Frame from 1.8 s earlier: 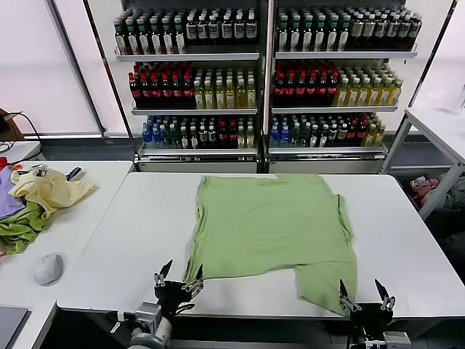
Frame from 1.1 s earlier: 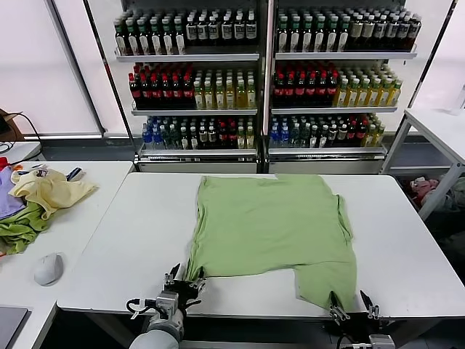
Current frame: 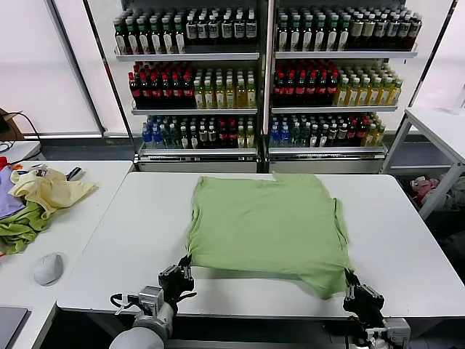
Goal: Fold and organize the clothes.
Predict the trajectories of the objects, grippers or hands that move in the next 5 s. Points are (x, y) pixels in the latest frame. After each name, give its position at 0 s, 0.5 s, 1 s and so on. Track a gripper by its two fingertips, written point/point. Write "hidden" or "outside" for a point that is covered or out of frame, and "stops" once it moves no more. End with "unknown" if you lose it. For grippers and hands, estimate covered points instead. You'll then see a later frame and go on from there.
light green shirt: (270, 228) (269, 217) (267, 214) (267, 214) (267, 214) (267, 214) (267, 216) (267, 219) (267, 222) (266, 233) (264, 244)
robot's left gripper: (191, 252)/(193, 252) (194, 236)/(196, 236) (197, 227)/(199, 227) (191, 223)/(198, 225) (178, 229)/(201, 234) (183, 232)/(204, 237) (192, 234)/(198, 235) (193, 236)/(195, 237) (186, 252)/(188, 253) (179, 283)/(182, 283) (164, 268)/(182, 274)
robot's right gripper: (347, 258)/(345, 258) (344, 229)/(341, 229) (333, 221)/(331, 221) (335, 221)/(323, 223) (357, 229)/(329, 231) (350, 240)/(331, 241) (340, 242)/(337, 242) (342, 244)/(340, 244) (346, 258)/(344, 259) (351, 269)/(342, 271) (360, 237)/(331, 242)

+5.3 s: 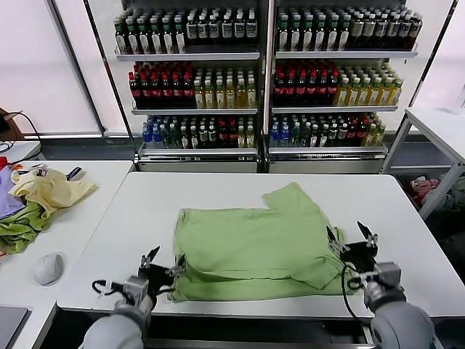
light green shirt: (263, 251) (263, 251) (263, 251) (262, 251) (261, 251) (260, 252) (261, 251) (264, 258) (264, 264) stops
robot's left gripper: (159, 244)/(186, 251) (165, 211)/(191, 215) (172, 203)/(196, 206) (174, 211)/(197, 214) (183, 218)/(192, 219) (187, 217)/(188, 217) (186, 212)/(187, 212) (190, 234)/(192, 234) (190, 250)/(196, 251) (174, 255)/(197, 257) (170, 267)/(189, 265)
robot's right gripper: (347, 211)/(318, 215) (330, 187)/(305, 190) (320, 188)/(297, 190) (306, 196)/(288, 197) (296, 203)/(291, 203) (296, 198)/(294, 198) (313, 195)/(311, 196) (329, 219)/(327, 219) (337, 236)/(327, 238) (345, 244)/(318, 248) (346, 246)/(317, 251)

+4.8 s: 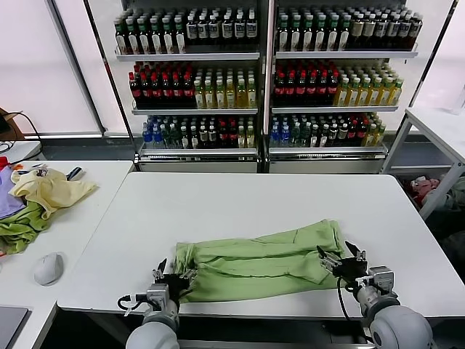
light green shirt: (264, 265) (260, 266) (220, 265) (189, 259) (200, 256) (213, 254) (217, 256) (217, 257) (217, 257) (217, 257) (207, 255)
robot's left gripper: (167, 262)/(193, 261) (176, 270)/(184, 269) (140, 262)/(143, 262) (103, 230)/(106, 229) (166, 220)/(169, 219) (221, 226)/(223, 225) (240, 230)/(254, 227) (197, 236)/(221, 231) (169, 255)/(196, 252) (177, 256)/(192, 255) (175, 248)/(177, 248)
robot's right gripper: (345, 246)/(317, 251) (346, 244)/(317, 249) (347, 240)/(318, 245) (346, 241)/(317, 246) (348, 241)/(319, 246) (347, 239)/(318, 244) (347, 237)/(318, 242) stops

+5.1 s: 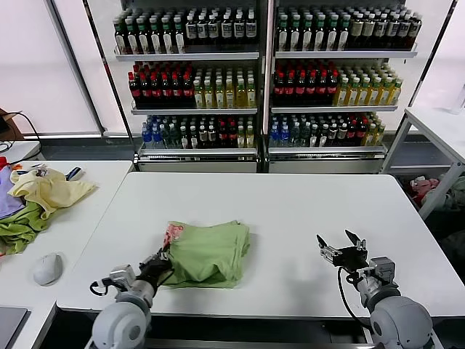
light green shirt: (205, 254) (155, 232) (124, 217) (168, 228) (204, 232) (216, 236) (216, 236) (216, 236) (218, 235) (228, 231) (243, 224)
robot's left gripper: (169, 245)/(171, 245) (109, 211)/(110, 210) (118, 191)/(120, 190) (186, 209)/(187, 209) (236, 215)/(242, 216) (240, 230)/(264, 236) (182, 226)/(212, 228) (150, 227)/(182, 227) (144, 227)/(177, 227) stops
robot's right gripper: (345, 235)/(316, 240) (343, 233)/(314, 238) (345, 228)/(316, 233) (349, 227)/(320, 231) (349, 223)/(319, 227) (333, 223)/(304, 227) (283, 232)/(257, 235) (255, 231)/(233, 229) (250, 230)/(243, 229) (259, 215)/(257, 216) (283, 196)/(280, 198)

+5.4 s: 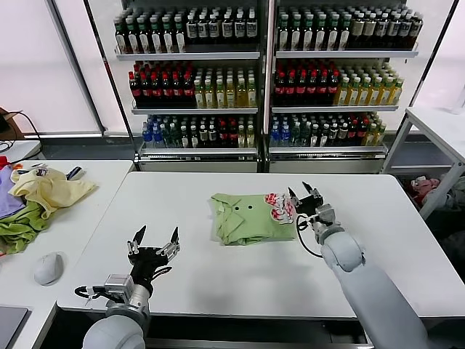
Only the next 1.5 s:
robot's right gripper: (303, 186)/(288, 192) (333, 205)/(304, 210) (346, 217)/(315, 221) (354, 217)/(321, 220)

